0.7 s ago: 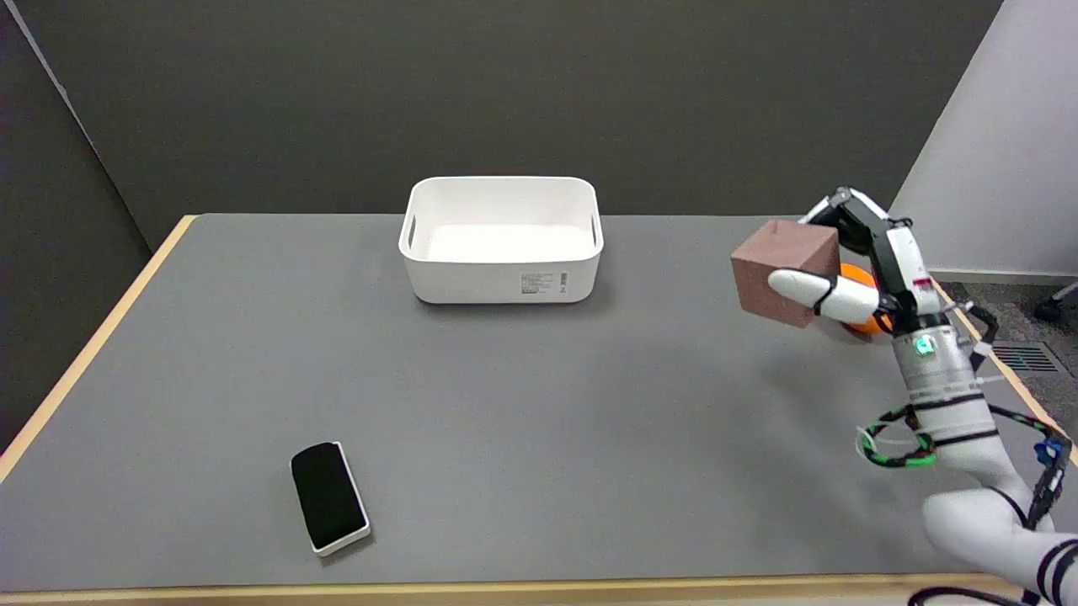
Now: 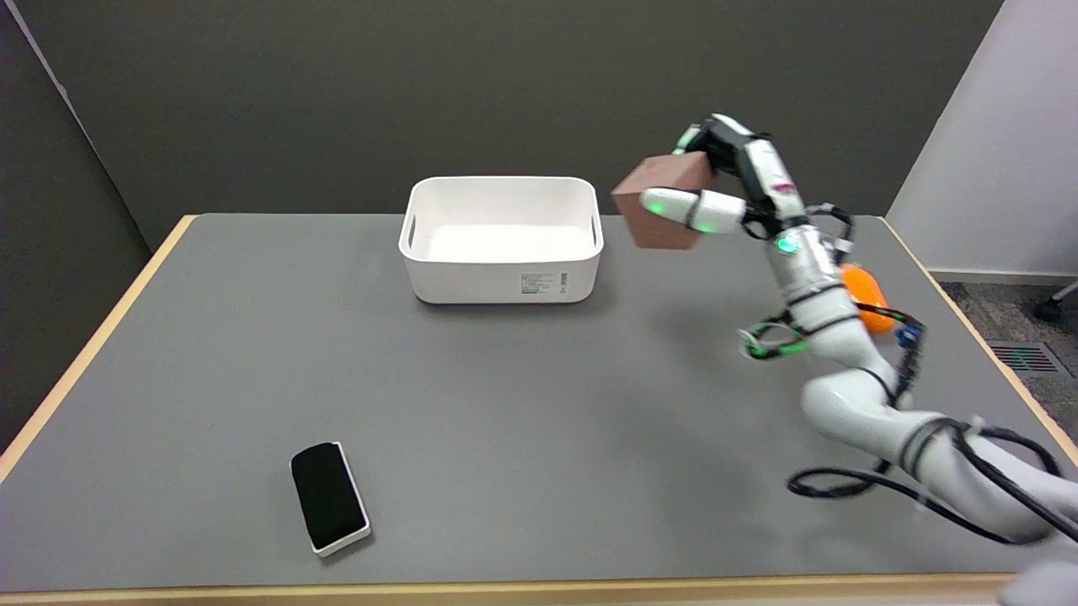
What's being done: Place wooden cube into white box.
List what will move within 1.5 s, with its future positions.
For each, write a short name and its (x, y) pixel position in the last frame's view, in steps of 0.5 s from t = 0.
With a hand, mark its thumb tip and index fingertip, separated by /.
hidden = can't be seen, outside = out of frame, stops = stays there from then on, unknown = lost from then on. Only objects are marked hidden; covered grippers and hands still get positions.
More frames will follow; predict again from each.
reddish brown cube: (664, 200) (559, 190) (556, 221) (554, 239)
white robot hand: (645, 199)/(674, 160) (532, 189)/(566, 153) (502, 150)/(541, 85) (483, 126)/(526, 44)

